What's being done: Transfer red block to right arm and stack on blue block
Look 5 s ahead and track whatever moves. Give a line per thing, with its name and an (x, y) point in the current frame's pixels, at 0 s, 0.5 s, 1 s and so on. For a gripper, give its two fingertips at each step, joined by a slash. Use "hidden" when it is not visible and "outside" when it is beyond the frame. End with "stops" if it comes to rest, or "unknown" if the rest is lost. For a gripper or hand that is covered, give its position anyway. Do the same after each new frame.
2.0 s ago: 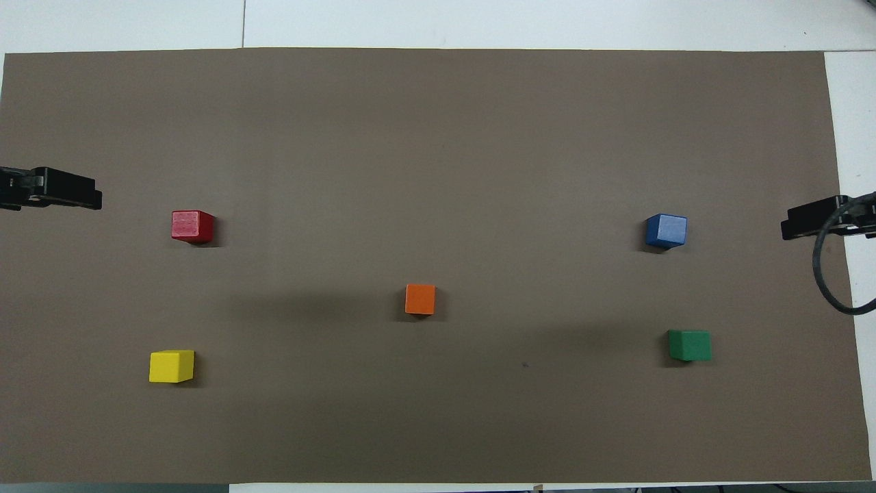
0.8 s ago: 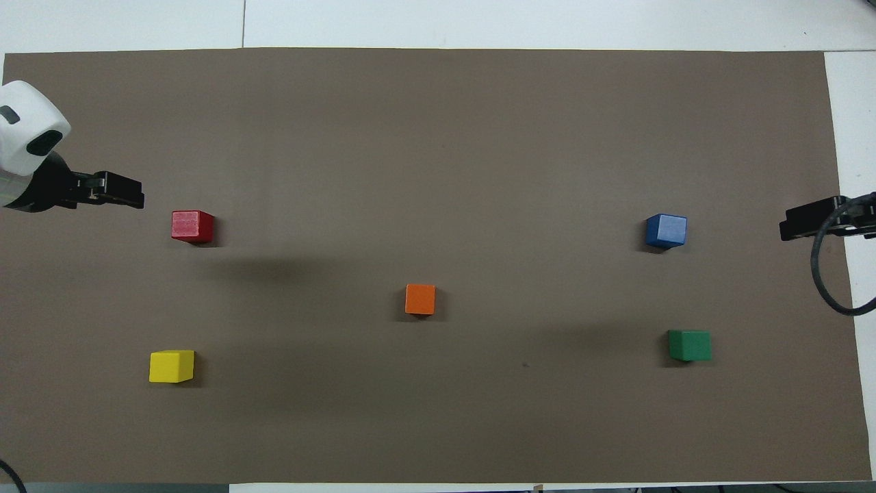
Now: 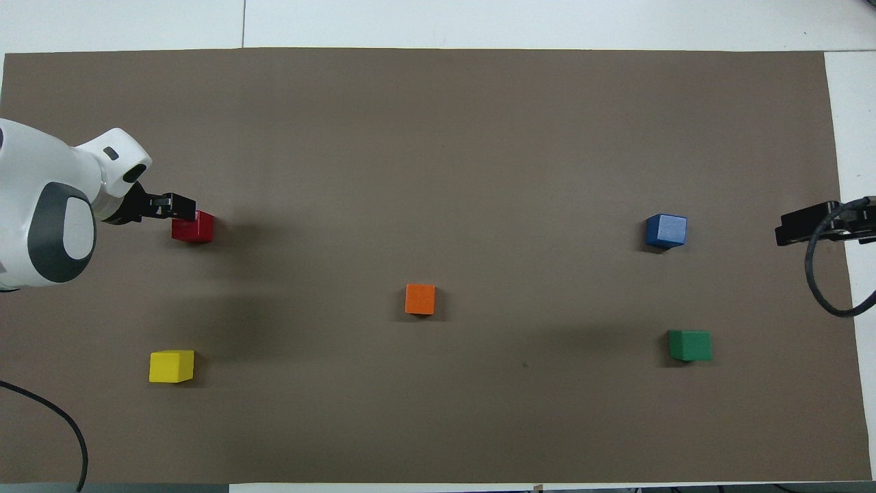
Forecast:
red block: (193, 227) (193, 227) (192, 227) (167, 230) (150, 243) (204, 261) (293, 240) (374, 220) (420, 243) (437, 276) (442, 297)
robot's left gripper: (190, 213)/(140, 214) (209, 220)/(161, 221) (205, 225)/(174, 227) (196, 227)/(167, 233) (167, 231)/(134, 247) (214, 246)/(186, 280) (306, 215)/(292, 260) (386, 196)/(385, 241) (441, 225)/(440, 269) (445, 253)/(448, 297) (457, 277)/(461, 320)
robot's right gripper: (860, 235)/(783, 236) (854, 238)/(779, 239) (779, 234)/(721, 230) (701, 231)/(684, 224) (627, 239)/(639, 231) (569, 270)/(604, 264) (518, 284)/(564, 276) (454, 287)/(503, 277) (441, 294)/(487, 282) (434, 296)/(478, 284) (424, 284)/(463, 272)

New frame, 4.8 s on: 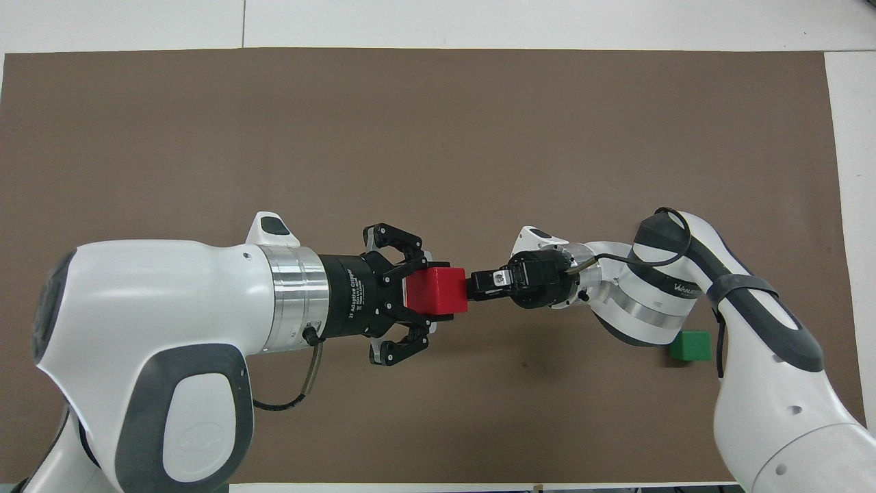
red block: (437, 290) (448, 303) (448, 303) (448, 301) (450, 292) (465, 261) (510, 224) (601, 198) (677, 201) (736, 201) (738, 192)
robot's left gripper: (444, 266)/(447, 310) (457, 277)/(462, 320) (455, 275)/(461, 318) (454, 274)/(460, 317) (447, 263)/(459, 323) (342, 210)/(359, 287) (229, 193)/(231, 266) (164, 201)/(136, 265) (112, 218)/(40, 256) (97, 208)/(14, 228) (120, 219)/(39, 236)
robot's right gripper: (433, 292)/(473, 281) (418, 286)/(451, 275) (419, 282)/(444, 273) (418, 281)/(443, 271) (421, 274)/(445, 263) (425, 262)/(449, 248) (474, 206)/(492, 182) (577, 186)/(581, 156) (667, 196)/(650, 175) (746, 192)/(712, 182) (752, 177)/(715, 173)

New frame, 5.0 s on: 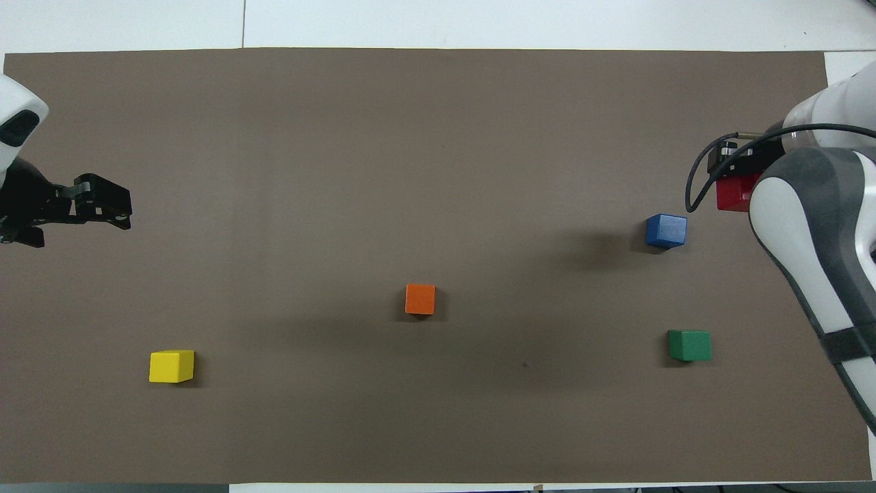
red block: (740, 192) (717, 193) (694, 195) (683, 207) (682, 215) (676, 221) stops
robot's right gripper: (754, 178)/(716, 173) (727, 173)/(691, 171) (707, 180)/(674, 178) (699, 194)/(668, 188) (698, 205)/(668, 197) (692, 211)/(662, 203) stops

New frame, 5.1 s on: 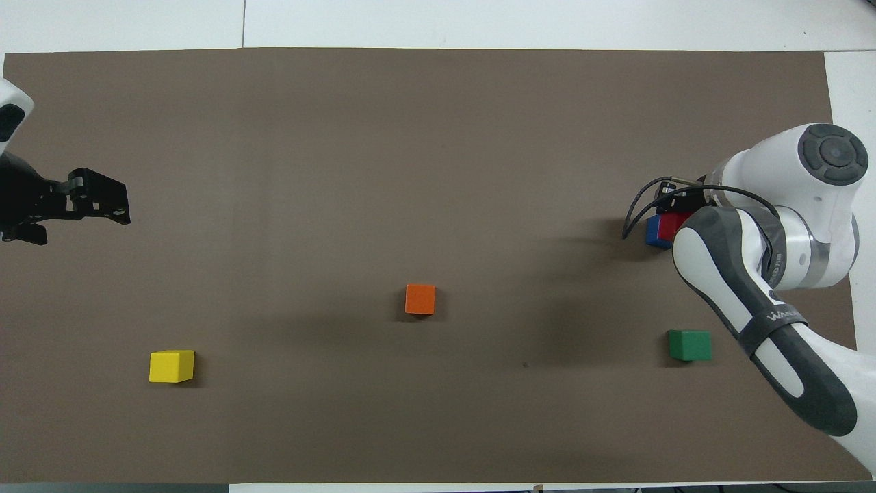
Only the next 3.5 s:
robot's right gripper: (691, 216)/(662, 208) (692, 216)/(661, 207) (704, 216)/(655, 202) (728, 189)/(673, 174) (783, 211)/(716, 198) (852, 232)/(777, 221) (873, 228)/(796, 217) outside/(802, 218)

